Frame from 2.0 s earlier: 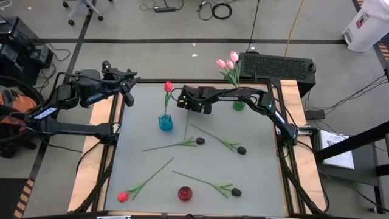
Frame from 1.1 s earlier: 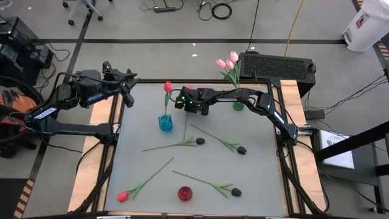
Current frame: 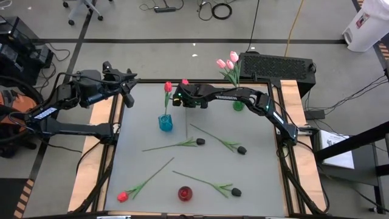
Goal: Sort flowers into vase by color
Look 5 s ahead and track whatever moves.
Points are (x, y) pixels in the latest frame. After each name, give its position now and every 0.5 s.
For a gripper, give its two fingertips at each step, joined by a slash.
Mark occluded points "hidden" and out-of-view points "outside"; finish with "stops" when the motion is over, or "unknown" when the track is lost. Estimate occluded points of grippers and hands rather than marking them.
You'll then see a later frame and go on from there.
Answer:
red tulip: (185, 104) (187, 101) (194, 90) (202, 79) (207, 71) (233, 69) (264, 68) (257, 73) (226, 77) (204, 80) (196, 89)
robot's left gripper: (137, 74)/(140, 79) (137, 74)/(140, 79) (137, 74)/(140, 79) (137, 74)/(140, 79) (137, 74)/(140, 78) (143, 81)/(145, 84) (143, 81)/(145, 84) (143, 81)/(145, 84) (152, 82)/(153, 86) (173, 86)/(173, 90) (186, 85)/(185, 89)
robot's right gripper: (186, 104)/(186, 104) (188, 101)/(188, 101) (194, 91)/(194, 91) (202, 80)/(202, 80) (209, 74)/(209, 74) (229, 73)/(229, 73) (262, 72)/(262, 72) (257, 83)/(257, 83) (219, 85)/(219, 85) (201, 86)/(201, 86) (194, 97)/(194, 97)

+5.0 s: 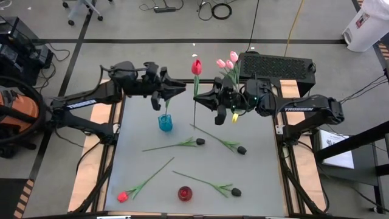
red tulip: (196, 89) (193, 92) (195, 93) (197, 93) (196, 94) (194, 95) (194, 96) (194, 98) (194, 99) (193, 100) (165, 94)
robot's left gripper: (186, 85)/(185, 89) (194, 96)/(193, 100) (196, 97)/(194, 101) (194, 93)/(193, 97) (194, 93)/(193, 97) (194, 93)/(193, 97) (195, 93)/(194, 97) (195, 93)/(194, 97) (195, 95)/(194, 95) (194, 96)/(194, 96) (175, 89)/(175, 89)
robot's right gripper: (194, 97)/(194, 97) (192, 99)/(192, 99) (192, 99)/(192, 99) (197, 98)/(197, 98) (195, 101)/(195, 101) (193, 102)/(193, 102) (193, 105)/(193, 105) (192, 107)/(192, 107) (192, 107)/(192, 107) (192, 109)/(193, 105) (199, 106)/(199, 100)

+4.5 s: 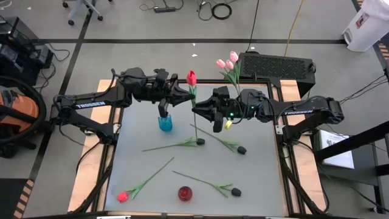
red tulip: (193, 100) (165, 94) (137, 87) (129, 87) (143, 91) (153, 94) (159, 96) (162, 99) (164, 103) stops
robot's left gripper: (194, 96)/(194, 96) (175, 89)/(175, 89) (139, 84)/(139, 84) (127, 84)/(127, 84) (144, 87)/(144, 87) (155, 89)/(155, 89) (160, 90)/(160, 91) (160, 89)/(162, 94) (154, 96)/(156, 101) (147, 103)/(147, 107) (137, 124)/(138, 127)
robot's right gripper: (192, 109)/(193, 105) (199, 106)/(199, 100) (201, 104)/(201, 98) stops

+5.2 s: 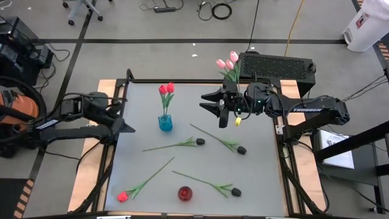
red tulip: (143, 184) (143, 184) (143, 184) (143, 184) (143, 184) (143, 184) (142, 180) (141, 177) (142, 182) (142, 182) (148, 167)
robot's left gripper: (133, 130)/(135, 131) (137, 140)/(139, 142) (138, 161)/(140, 165) (137, 168)/(141, 172) (134, 182)/(138, 187) (134, 186)/(138, 191) (135, 182)/(139, 186) (135, 181)/(137, 183) (136, 187)/(136, 188) (133, 189)/(133, 189) (138, 173)/(138, 174)
robot's right gripper: (200, 103)/(201, 97) (200, 105)/(202, 99) (200, 107)/(202, 100) (200, 108)/(202, 101) (200, 108)/(202, 101) (200, 108)/(202, 101) (200, 108)/(202, 101) (200, 108)/(202, 101) (201, 109)/(202, 102) (201, 108)/(202, 101) (215, 103)/(216, 96)

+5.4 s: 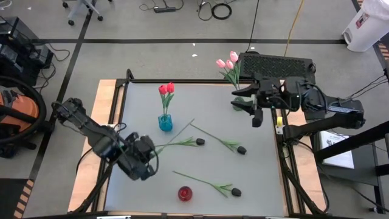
red tulip: (161, 150) (174, 117) (184, 88) (188, 75) (190, 66) (191, 67) (204, 86) (206, 92) (200, 100) (198, 104) (197, 107)
robot's left gripper: (153, 155)/(153, 155) (167, 124)/(167, 124) (178, 101)/(178, 102) (186, 86)/(186, 86) (187, 85)/(187, 85) (186, 81)/(186, 81) (200, 99)/(200, 99) (197, 103)/(197, 103) (192, 107)/(192, 107) (190, 108)/(190, 108) (189, 114)/(189, 114)
robot's right gripper: (231, 102)/(231, 94) (232, 99)/(233, 91) (228, 93)/(230, 85) (215, 87)/(217, 79) (212, 88)/(215, 79) (218, 89)/(222, 80) (220, 92)/(224, 83) (212, 100)/(214, 91) (210, 99)/(213, 90) stops

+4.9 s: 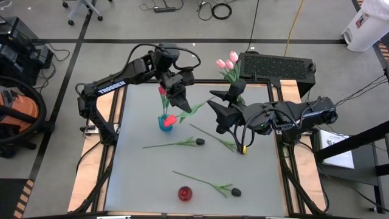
red tulip: (197, 107) (197, 108) (197, 107) (199, 102) (194, 105) (192, 94) (199, 71) (202, 64) (200, 66) (198, 69) (198, 70)
robot's left gripper: (189, 113)/(189, 113) (189, 114)/(189, 114) (190, 113)/(190, 113) (193, 105)/(192, 103) (202, 76)/(200, 75) (202, 50)/(200, 51) (201, 58)/(198, 62) (205, 64)/(202, 69) (205, 62)/(202, 67) stops
robot's right gripper: (209, 100)/(211, 92) (209, 99)/(210, 93) (210, 96)/(210, 96) (210, 96)/(210, 96) (206, 101)/(206, 101) (198, 99)/(198, 99) (199, 86)/(199, 86) (200, 75)/(200, 75) (198, 80)/(198, 80) (197, 85)/(197, 85) (197, 85)/(197, 85)

